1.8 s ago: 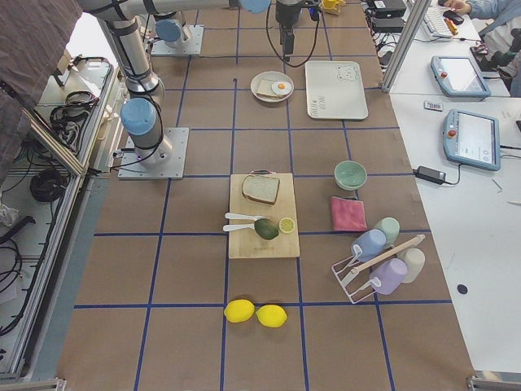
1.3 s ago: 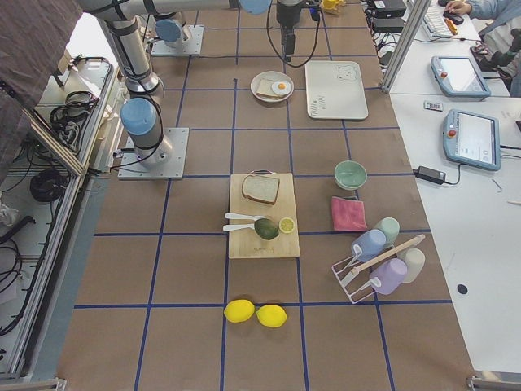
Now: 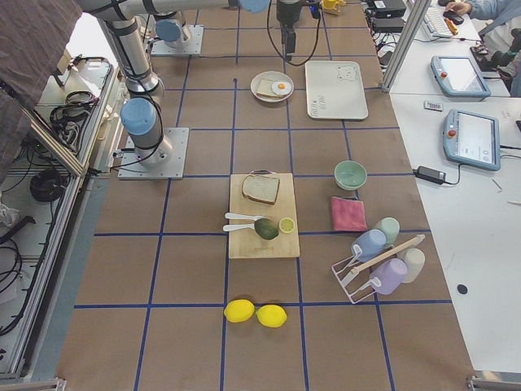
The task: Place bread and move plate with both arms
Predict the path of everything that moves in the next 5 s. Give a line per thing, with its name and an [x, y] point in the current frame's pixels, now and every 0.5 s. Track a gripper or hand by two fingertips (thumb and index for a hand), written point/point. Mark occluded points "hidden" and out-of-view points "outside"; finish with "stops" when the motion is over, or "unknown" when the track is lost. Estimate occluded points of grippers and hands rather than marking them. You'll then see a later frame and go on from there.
person's hand: [451, 11]/[445, 9] [451, 12]/[445, 10] [450, 13]/[444, 11] [450, 14]/[444, 12] [453, 13]/[447, 12] [456, 12]/[451, 11] [457, 12]/[452, 12] stops
robot's right gripper: [285, 45]/[288, 61] [286, 41]/[289, 57] [284, 34]/[287, 50] [282, 41]/[286, 55] [290, 46]/[293, 61] [290, 51]/[292, 66] [294, 84]/[295, 101] [292, 125]/[290, 142] [278, 156]/[271, 171] [269, 168]/[264, 182] [265, 176]/[263, 183]

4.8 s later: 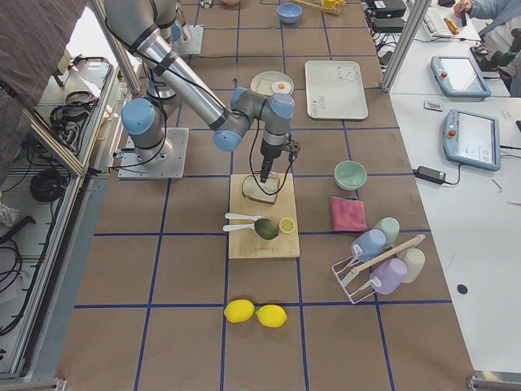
bread slice with brown crust: [260, 189] [260, 189] [260, 189] [260, 189] [265, 189] [272, 172] [282, 134] [289, 99] [281, 78] [278, 80] [275, 82]
robot's right gripper: [266, 173]/[263, 183] [264, 178]/[263, 182] [264, 179]/[263, 181] [264, 180]/[264, 180] [267, 179]/[267, 180] [274, 169]/[274, 170] [291, 128]/[291, 129] [288, 86]/[288, 87] [282, 66]/[282, 66] [277, 68]/[277, 68] [276, 72]/[275, 72]

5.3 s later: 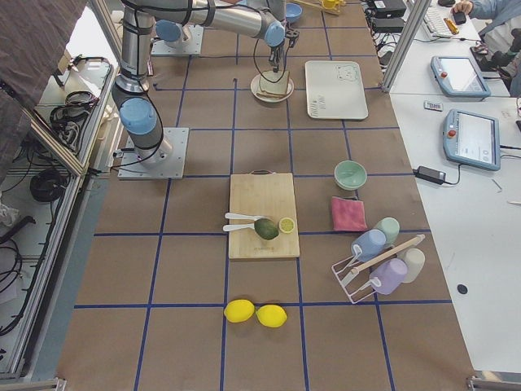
bread slice with brown crust: [274, 83] [275, 84] [275, 84] [275, 84] [275, 84] [275, 84] [275, 84] [275, 84] [276, 85] [285, 80] [298, 74]
round cream plate: [272, 86] [272, 86] [272, 86] [272, 86] [272, 86] [272, 86] [272, 86] [272, 86] [273, 87] [283, 83] [295, 77]
pale bread slice: [271, 89] [271, 89] [271, 89] [271, 89] [271, 89] [271, 89] [271, 89] [271, 89] [272, 89] [282, 85] [295, 79]
robot's left gripper: outside outside outside outside [273, 4]/[276, 13] [279, 37]/[281, 46] [279, 59]/[279, 65] [278, 69]/[278, 75] [278, 74]/[278, 76] [282, 70]/[282, 70] [290, 61]/[290, 61]
robot's right gripper: [276, 72]/[275, 73] [281, 64]/[277, 71] [287, 48]/[282, 61] [291, 50]/[290, 66] [297, 60]/[298, 76] [296, 57]/[296, 73] [287, 45]/[289, 62] [283, 46]/[285, 62] [280, 49]/[282, 65] stops

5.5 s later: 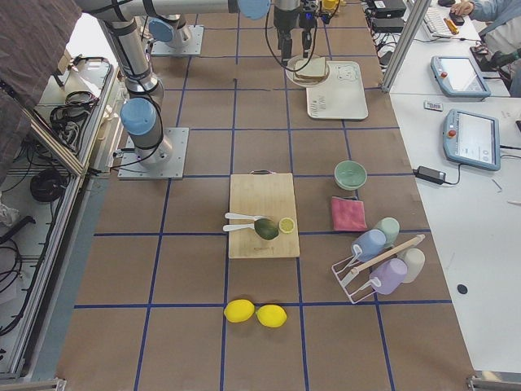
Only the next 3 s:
bread slice with brown crust: [311, 68] [326, 76] [336, 83] stops
round cream plate: [308, 71] [323, 79] [335, 85] stops
pale bread slice: [308, 73] [323, 81] [334, 88] stops
robot's left gripper: [313, 56]/[313, 57] [330, 64]/[331, 64] [335, 69]/[335, 69] [332, 59]/[336, 63] [318, 25]/[323, 33] outside/[299, 5] outside/[278, 2]

